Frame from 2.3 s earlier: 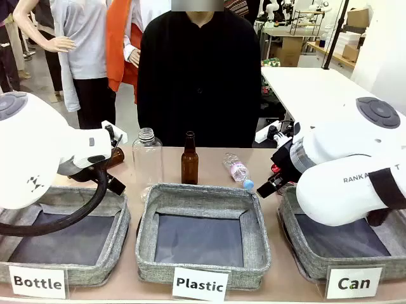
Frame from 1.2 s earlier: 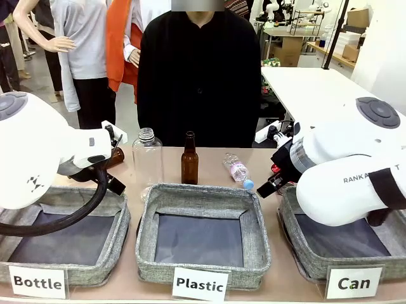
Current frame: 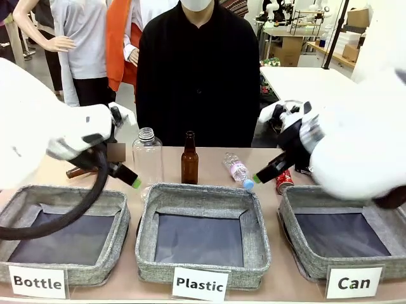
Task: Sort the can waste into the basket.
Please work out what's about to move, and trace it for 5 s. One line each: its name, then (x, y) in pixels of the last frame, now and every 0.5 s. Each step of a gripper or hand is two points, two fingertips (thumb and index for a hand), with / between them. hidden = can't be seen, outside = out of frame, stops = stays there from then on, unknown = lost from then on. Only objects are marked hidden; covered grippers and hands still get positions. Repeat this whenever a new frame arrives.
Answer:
small plastic bottle with blue cap: (238, 170) (238, 170) (238, 170) (238, 170) (238, 170) (238, 170) (238, 170) (238, 171) (242, 165) (242, 173) (226, 226)
hand on the right: outside outside outside outside outside outside (225, 128)/(228, 132) (225, 158)/(238, 164) (228, 161)/(243, 163) (227, 167)/(243, 168) (215, 203)/(231, 217)
robot's left gripper: (139, 186)/(117, 173) (81, 141)/(71, 130) outside outside outside outside stops
robot's right gripper: (275, 164)/(255, 178) (323, 139)/(315, 133) outside outside outside outside (397, 131)/(386, 111) (321, 145)/(295, 141) (316, 147)/(293, 141) (393, 171)/(375, 156) outside/(405, 156)

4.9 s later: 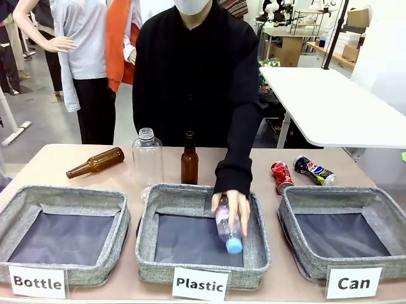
small plastic bottle with blue cap: (228, 224) (215, 236) stops
brown glass bottle: (190, 161) (190, 161) (190, 161) (190, 161) (190, 161) (190, 161) (190, 161) (190, 161) (189, 154) (153, 149) (94, 149)
crushed red can: (282, 177) (282, 177) (282, 177) (282, 177) (282, 177) (282, 177) (282, 177) (285, 177) (287, 171) (314, 172) (360, 180)
hand on the left: outside outside outside outside outside outside outside (190, 136)/(178, 147) (197, 145)/(185, 159) (162, 148)/(149, 159) (107, 151)/(84, 158)
hand on the right: (213, 211)/(231, 227) (221, 171)/(230, 178) (220, 145)/(225, 151) outside outside outside outside outside outside outside outside
robot's right gripper: outside/(405, 158) outside/(390, 155) (354, 160)/(328, 153) (312, 159)/(285, 161) (300, 164)/(275, 169) (295, 177)/(272, 182) (285, 179)/(278, 180) (283, 178)/(279, 179) (285, 176)/(277, 178) (291, 160)/(283, 161) (347, 175)/(340, 177)

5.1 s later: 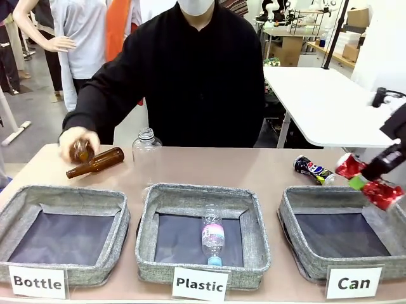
brown glass bottle: (82, 149) (76, 203) (74, 226) (63, 245) (56, 253) stops
brown glass bottle: (98, 163) (98, 163) (98, 163) (98, 163) (98, 163) (98, 163) (98, 163) (98, 163) (98, 163) (90, 145) (84, 167)
crushed red can: (369, 182) (375, 188) (376, 191) (322, 229) (319, 236) stops
hand on the left: (96, 151)/(71, 158) (84, 199)/(69, 215) (75, 208)/(64, 227) (146, 123)/(142, 128) outside outside (161, 139)/(154, 140) (129, 144)/(115, 146) (108, 160)/(88, 159) (103, 144)/(74, 145) (95, 161)/(71, 168)
robot's right gripper: (356, 180)/(350, 183) (369, 188)/(364, 192) (371, 186)/(360, 194) (371, 187)/(360, 195) (370, 189)/(355, 189) (374, 166)/(379, 133) (370, 168)/(375, 134) (373, 168)/(377, 135) (373, 168)/(377, 135) (358, 154)/(338, 138) (340, 158)/(312, 149)

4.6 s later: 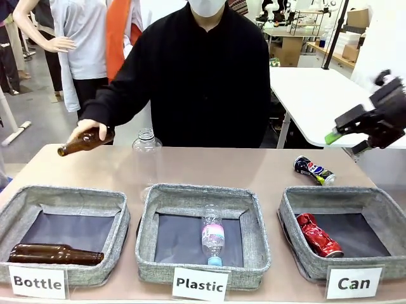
brown glass bottle: (88, 141) (83, 173) (77, 205) (70, 230) (67, 235) stops
hand on the left: (102, 139)/(71, 141) (94, 167)/(71, 175) (85, 195)/(71, 210) (78, 173)/(71, 184) outside outside outside outside outside outside (164, 169)/(135, 182)
robot's left gripper: outside outside outside outside outside (7, 142)/(5, 178) outside/(0, 177) stops
robot's right gripper: (353, 152)/(328, 140) (341, 158)/(313, 149) (340, 160)/(313, 154) (327, 167)/(302, 164) (325, 170)/(300, 168) (323, 172)/(298, 171) (315, 178)/(291, 176) (313, 177)/(289, 175) (317, 168)/(293, 167) (324, 166)/(300, 168) (322, 177)/(299, 179)

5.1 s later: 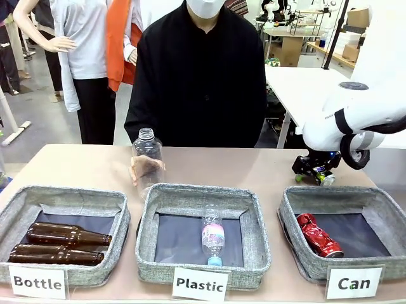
small plastic bottle with blue cap: (213, 236) (214, 236) (215, 236) (224, 235) (232, 232) stops
large clear plastic bottle: (148, 165) (169, 186) (189, 206) (201, 227) (199, 248) stops
crushed black Pepsi can: (318, 172) (316, 167) (314, 163) (320, 153) (347, 156) (368, 194) (354, 199) (341, 204) (333, 210) (349, 219) (364, 228)
hand on the left: (164, 169)/(135, 182) (179, 189)/(155, 202) (193, 209)/(175, 221) (194, 208)/(182, 217) (177, 137)/(174, 143) outside outside outside outside outside outside
robot's right gripper: (321, 178)/(298, 180) (310, 180)/(306, 181) (311, 179)/(304, 180) (314, 161)/(314, 161) (337, 170)/(337, 170) (368, 215)/(368, 215) (369, 204)/(383, 222) (367, 198)/(387, 225) (357, 195)/(371, 218) (361, 180)/(362, 167) (340, 157)/(341, 124)

